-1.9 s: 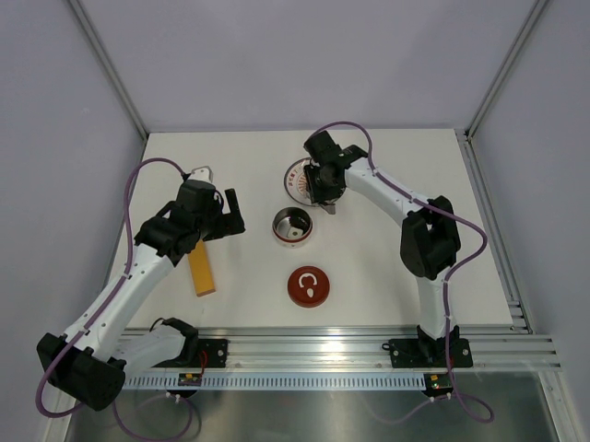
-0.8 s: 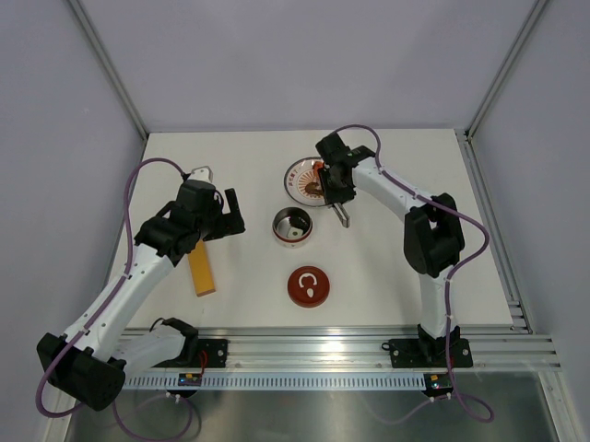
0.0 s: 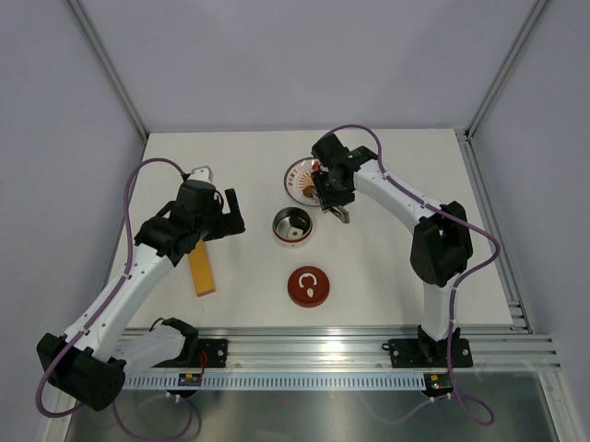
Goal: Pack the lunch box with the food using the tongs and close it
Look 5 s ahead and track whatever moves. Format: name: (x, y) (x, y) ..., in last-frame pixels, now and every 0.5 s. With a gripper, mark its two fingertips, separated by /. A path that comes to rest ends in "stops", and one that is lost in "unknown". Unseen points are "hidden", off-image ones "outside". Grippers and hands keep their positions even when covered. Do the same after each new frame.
metal tongs: (330, 205) (331, 205) (329, 204) (329, 194) (329, 193) (330, 190) (324, 205) (317, 227) (313, 232) (325, 224) (386, 195)
brown food piece: (312, 192) (312, 192) (312, 192) (317, 188) (317, 185) (316, 180) (305, 192) (296, 216) (288, 223) stops
robot's right gripper: (325, 210)/(337, 207) (328, 211)/(341, 205) (325, 209)/(338, 204) (326, 202)/(337, 198) (329, 200)/(333, 199) (331, 194)/(334, 193) (320, 215)/(324, 214) (316, 233)/(319, 231) (307, 240)/(320, 234) (317, 224)/(329, 220) (382, 198)/(395, 199)

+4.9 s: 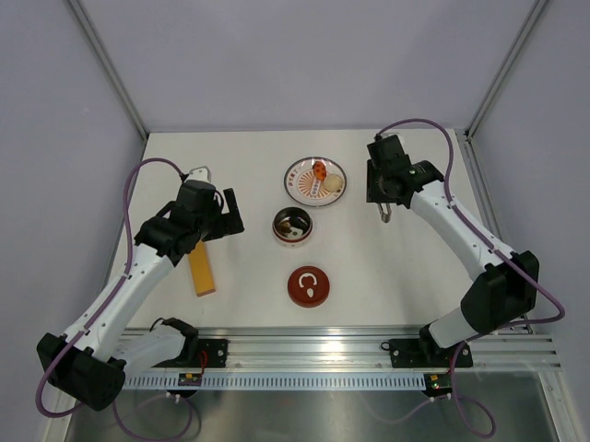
metal tongs: (383, 195) (405, 196) (404, 210) stops
round red lid: (308, 286) (308, 286) (308, 286) (308, 286) (308, 286) (308, 286) (309, 286) (311, 285) (307, 266) (299, 225) (292, 222)
robot's left gripper: (207, 229)/(240, 221) (207, 229)/(240, 222) (196, 234)/(230, 226) (185, 251)/(218, 240) (194, 251)/(226, 240) (196, 250)/(227, 239) (197, 249)/(229, 238) (198, 249)/(229, 238) (202, 244)/(233, 233) stops
robot's right gripper: (373, 196)/(385, 196) (394, 196)/(420, 202) (394, 191)/(423, 199) (357, 206)/(388, 211) (325, 285)/(348, 282) (308, 284)/(330, 281) (297, 289)/(319, 283) (306, 285)/(318, 282) (302, 265)/(316, 261) (295, 223)/(308, 219) (288, 220)/(300, 216)

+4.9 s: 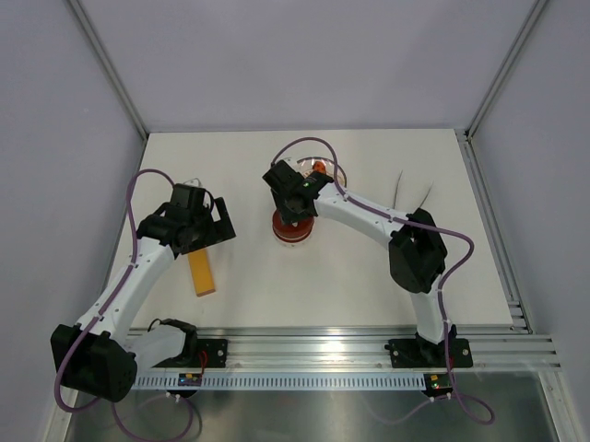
robot's left gripper: (201, 244)/(232, 234) (201, 245)/(232, 234) (201, 245)/(232, 234) (204, 244)/(235, 234) (236, 211)/(269, 209) (226, 205)/(255, 196) (246, 219)/(272, 210) (247, 224)/(272, 214) (225, 200)/(255, 192) (267, 205)/(299, 208) (278, 212)/(308, 216)
robot's right gripper: (288, 219)/(300, 215) (290, 220)/(301, 216) (289, 218)/(291, 217) (289, 213)/(293, 212) (343, 202)/(357, 203) (335, 221)/(347, 222) (319, 224)/(330, 224) (313, 222)/(324, 223) (320, 207)/(332, 208) (335, 215)/(349, 216) (339, 219)/(353, 221)

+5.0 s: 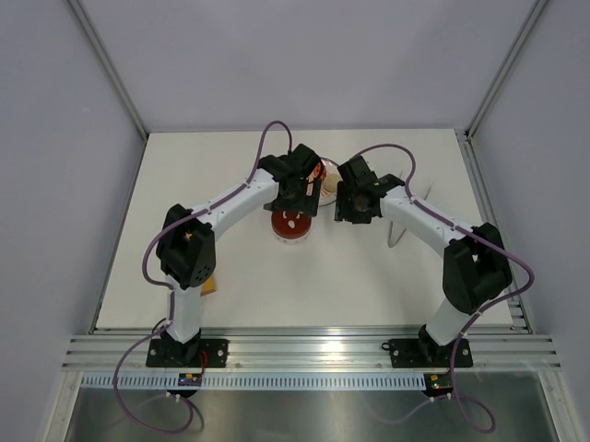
robot's left gripper: (278, 212)/(308, 216) (276, 208)/(305, 209) (278, 213)/(307, 215) (276, 212)/(306, 214) (277, 204)/(305, 204) (282, 213)/(307, 213) (286, 211)/(302, 211) (283, 214)/(298, 215) (281, 219)/(296, 220) (280, 215)/(297, 217) (276, 216)/(292, 216)
robot's right gripper: (339, 219)/(353, 221) (341, 222)/(354, 223) (341, 222)/(354, 224) (341, 222)/(354, 223) (335, 221)/(348, 222) (331, 222)/(344, 224) (331, 222)/(344, 224) (330, 223)/(342, 225) stops

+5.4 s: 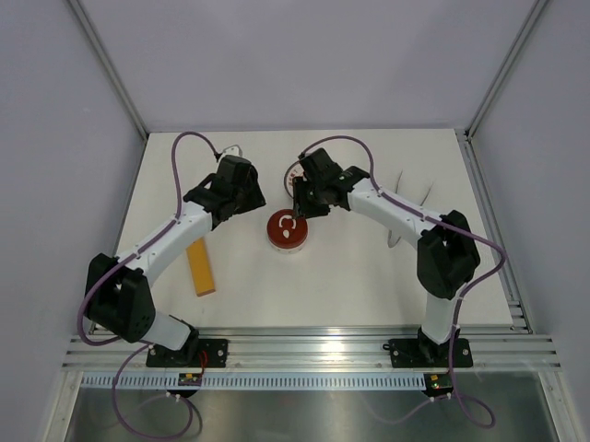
robot's left gripper: (251, 203)/(263, 199) (250, 217)/(262, 212) (249, 222)/(261, 217) (251, 223)/(263, 217) (252, 225)/(263, 220) (251, 228)/(262, 222) (250, 230)/(262, 224) stops
robot's right gripper: (294, 216)/(305, 215) (280, 223)/(297, 221) (284, 226)/(293, 224) (283, 225)/(300, 221) (279, 223)/(296, 218) (284, 225)/(291, 222) (288, 225)/(291, 224) (286, 228)/(292, 226) (281, 228)/(287, 224) (282, 228)/(288, 224) (286, 224)/(286, 224)

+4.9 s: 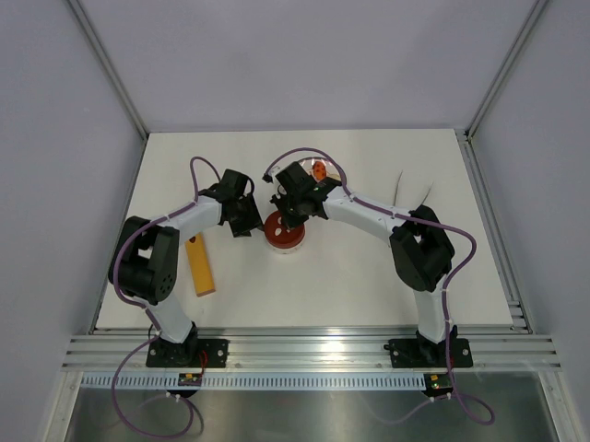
robot's left gripper: (251, 234)/(263, 229) (251, 234)/(263, 229) (251, 233)/(262, 228) (247, 228)/(259, 223) (245, 227)/(257, 222) (245, 227)/(257, 222) (245, 227)/(257, 222) (245, 224)/(257, 218) (256, 220)/(267, 214) (259, 218)/(269, 211) (257, 213)/(265, 205)

